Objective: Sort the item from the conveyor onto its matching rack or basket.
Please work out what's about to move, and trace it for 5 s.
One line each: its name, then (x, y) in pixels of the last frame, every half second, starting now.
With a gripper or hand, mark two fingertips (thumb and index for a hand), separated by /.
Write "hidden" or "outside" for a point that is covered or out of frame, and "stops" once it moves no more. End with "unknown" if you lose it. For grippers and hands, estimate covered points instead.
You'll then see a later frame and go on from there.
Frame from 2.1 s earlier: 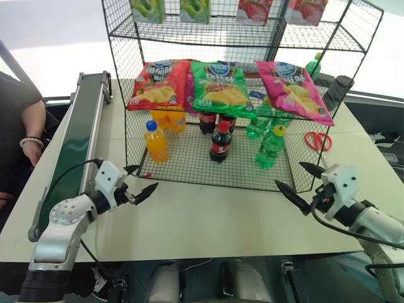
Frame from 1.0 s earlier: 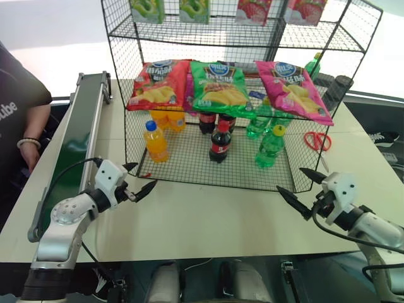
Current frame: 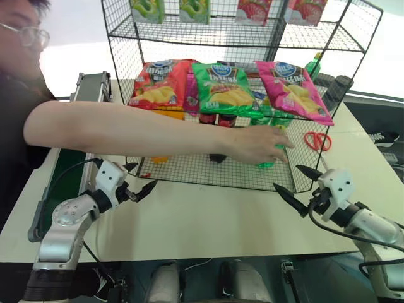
green soda bottle with yellow cap: (270, 148) (266, 150) (192, 121) (115, 76) (76, 56) (79, 66) (75, 74) (72, 82) (69, 91) (66, 101) (62, 112)
left gripper: (138, 163)/(158, 180) (139, 164)/(158, 181) (122, 161)/(144, 174) (101, 158)/(127, 165) (70, 159)/(97, 159) (53, 164)/(84, 159) stops
right gripper: (273, 183)/(295, 165) (272, 183)/(294, 166) (265, 182)/(287, 164) (257, 182)/(278, 162) (237, 185)/(256, 163) (208, 200)/(224, 174) (208, 201)/(224, 174) (205, 198)/(221, 171) (202, 194)/(218, 168) stops
hand on the left: outside outside outside outside (36, 166)/(23, 177) (33, 167)/(21, 179) (31, 168)/(17, 179) (29, 169)/(11, 179) (27, 170)/(6, 180) stops
hand on the right: (284, 144)/(294, 146) (275, 138)/(282, 135) (195, 103)/(202, 99) (110, 61)/(118, 57) (59, 43)/(68, 37) (35, 56)/(45, 51) outside outside outside outside outside

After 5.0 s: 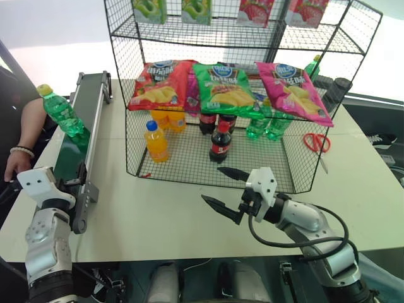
green soda bottle with yellow cap: (62, 112) (57, 124) (50, 140) (44, 156) (69, 152) (101, 144) (169, 158) (218, 167) (220, 166) (268, 154) (272, 149)
left gripper: (52, 167)/(83, 161) (45, 170)/(78, 163) (43, 169)/(75, 162) (45, 167)/(74, 162) (72, 157)/(96, 157) (103, 146)/(126, 153) (170, 159)/(184, 173) (221, 167)/(227, 189) (217, 164)/(228, 192) (191, 163)/(205, 187) (194, 162)/(209, 186)
right gripper: (201, 195)/(217, 168) (201, 195)/(217, 169) (201, 197)/(216, 170) (200, 197)/(216, 170) (203, 192)/(219, 165) (207, 186)/(223, 160) (206, 183)/(223, 156) (206, 183)/(222, 156) (207, 178)/(218, 158) (254, 158)/(275, 150) (260, 150)/(283, 147)

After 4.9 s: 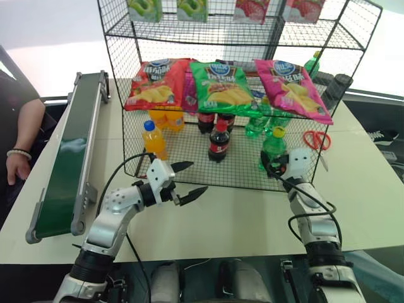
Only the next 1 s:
right gripper: (261, 151)/(282, 148) (256, 147)/(286, 146) (265, 162)/(292, 157)
hand on the left: (26, 177)/(11, 184) (26, 177)/(10, 183) (32, 170)/(22, 178)

